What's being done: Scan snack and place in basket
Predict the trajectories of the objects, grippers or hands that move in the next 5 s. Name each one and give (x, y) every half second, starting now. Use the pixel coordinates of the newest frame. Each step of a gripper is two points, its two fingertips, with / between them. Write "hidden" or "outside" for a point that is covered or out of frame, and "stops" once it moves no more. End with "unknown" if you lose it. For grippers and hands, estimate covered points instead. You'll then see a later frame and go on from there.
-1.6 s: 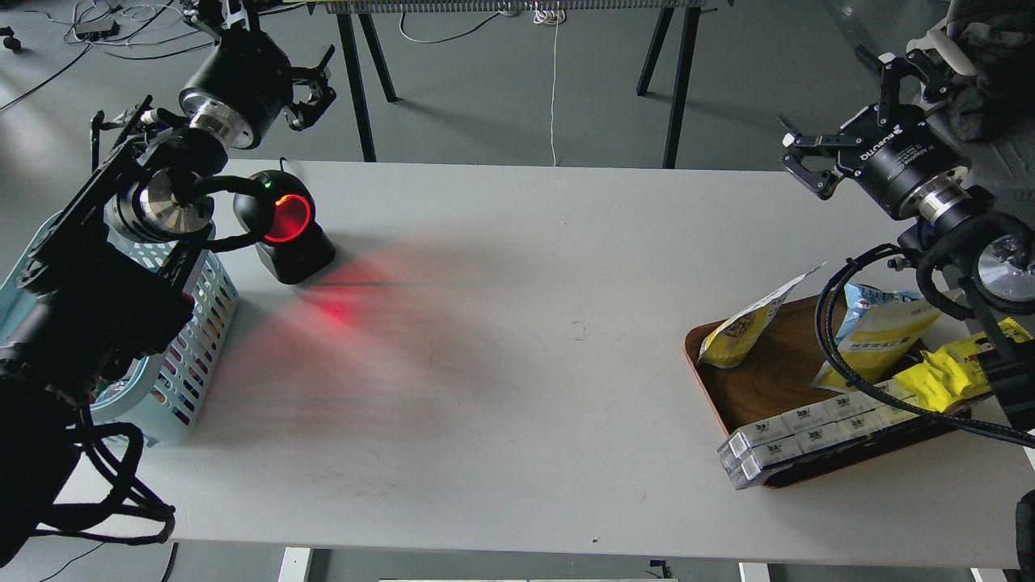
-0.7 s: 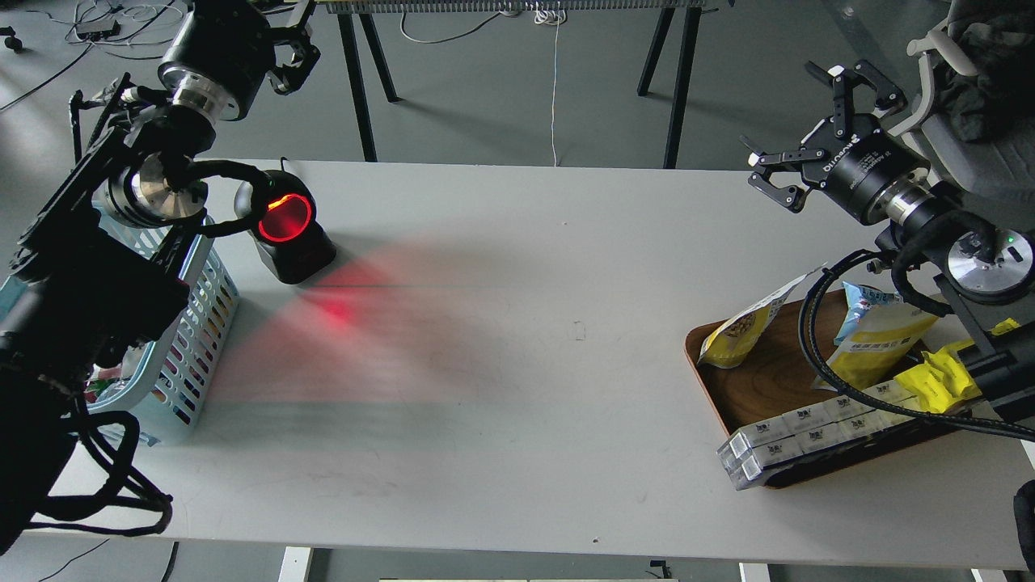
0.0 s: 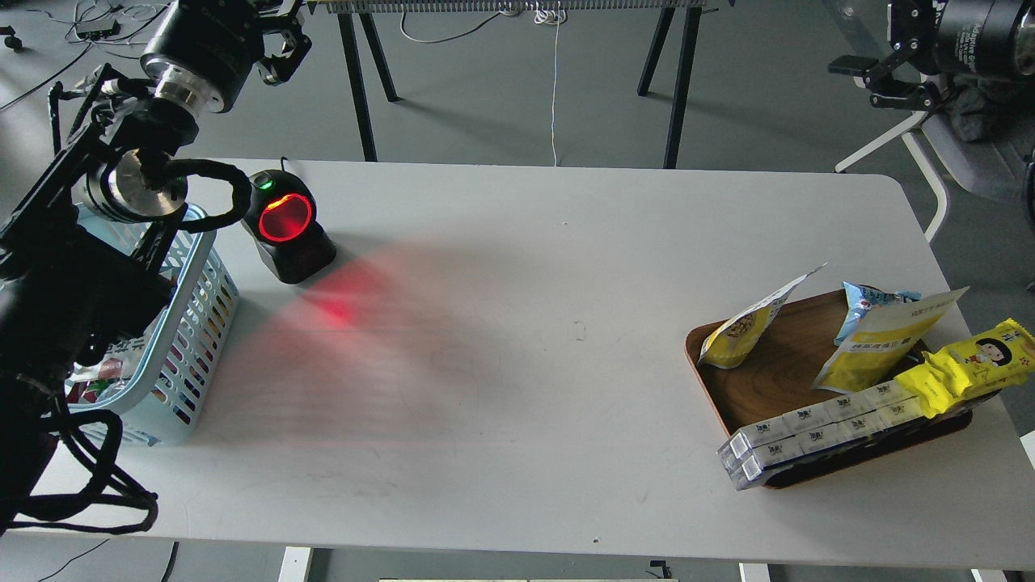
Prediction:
yellow and white snack pouch: (752, 320) (752, 320) (752, 320) (752, 319) (754, 312) (669, 298) (583, 284) (519, 271) stops
robot's left gripper: outside/(312, 5) outside outside outside outside outside outside outside outside outside outside
robot's right gripper: outside/(836, 64) (797, 154)/(857, 216) (784, 230)/(838, 288) (745, 296)/(746, 297) (761, 287)/(761, 287) (737, 140)/(737, 140) (582, 182)/(582, 182) (521, 231)/(526, 242) (500, 177)/(533, 245) outside/(669, 72) outside/(847, 13)

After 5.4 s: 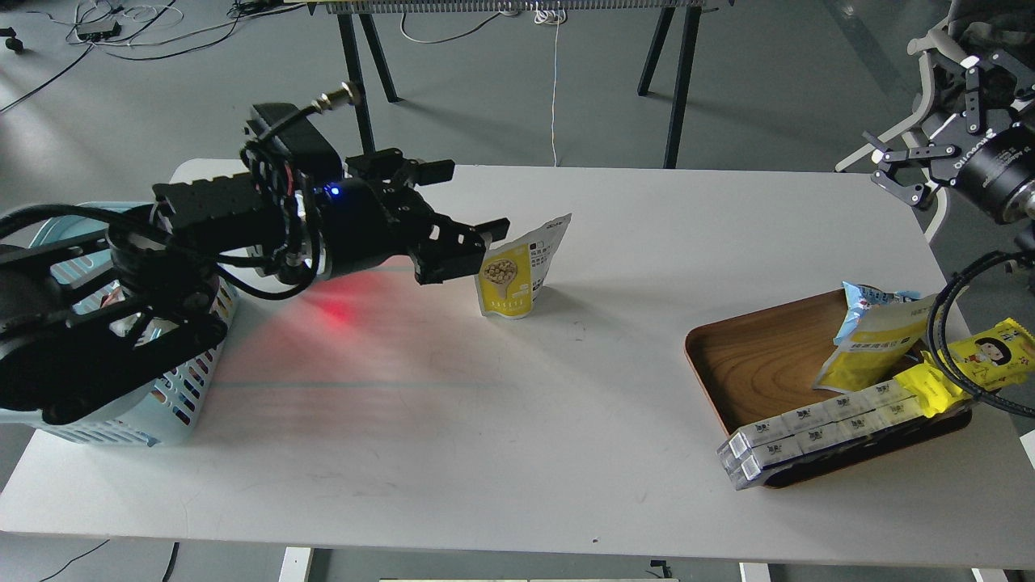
yellow and white snack pouch: (519, 268) (519, 268) (519, 268) (525, 266) (535, 265) (474, 250) (410, 245) (388, 236) (353, 269) (346, 257) (298, 189)
robot's left gripper: (488, 208)/(436, 161) (528, 251)/(481, 200) (523, 249)/(495, 221) (505, 240)/(505, 240) (522, 234)/(522, 234) (448, 210)/(448, 210) (375, 228)/(375, 228) (359, 209)/(359, 209) (329, 236)/(329, 236) (325, 226)/(325, 226) (278, 156)/(278, 156)
robot's right gripper: (934, 53)/(866, 125) (956, 82)/(886, 147) (958, 78)/(887, 144) (960, 77)/(889, 143) (959, 78)/(888, 144) (954, 76)/(884, 142) (947, 83)/(879, 149) stops

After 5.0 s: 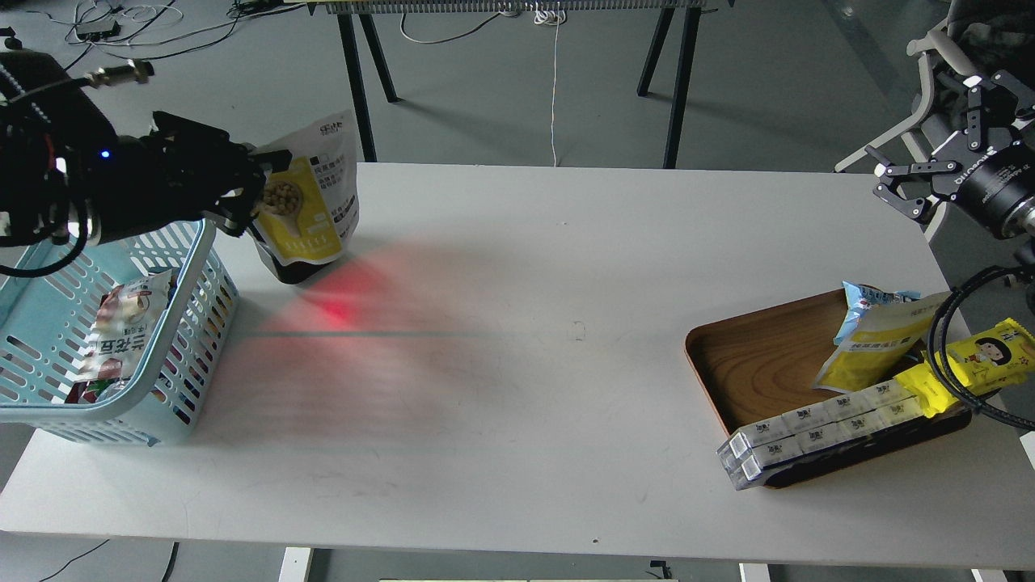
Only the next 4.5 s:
yellow and white snack pouch: (304, 192) (162, 118) (111, 175) (81, 236) (57, 298) (51, 338) stops
robot's left gripper: (284, 160)/(284, 160) (111, 81)/(111, 81) (41, 154)/(41, 154) (15, 225)/(15, 225) outside (19, 294)/outside outside outside outside outside/(373, 40)
robot's right gripper: (940, 81)/(873, 148) (940, 85)/(873, 152) (938, 87)/(871, 153) (936, 88)/(870, 154) (937, 89)/(870, 155) (937, 90)/(870, 156) (936, 87)/(870, 153) (934, 80)/(867, 147) (933, 78)/(866, 146) (942, 38)/(867, 109)

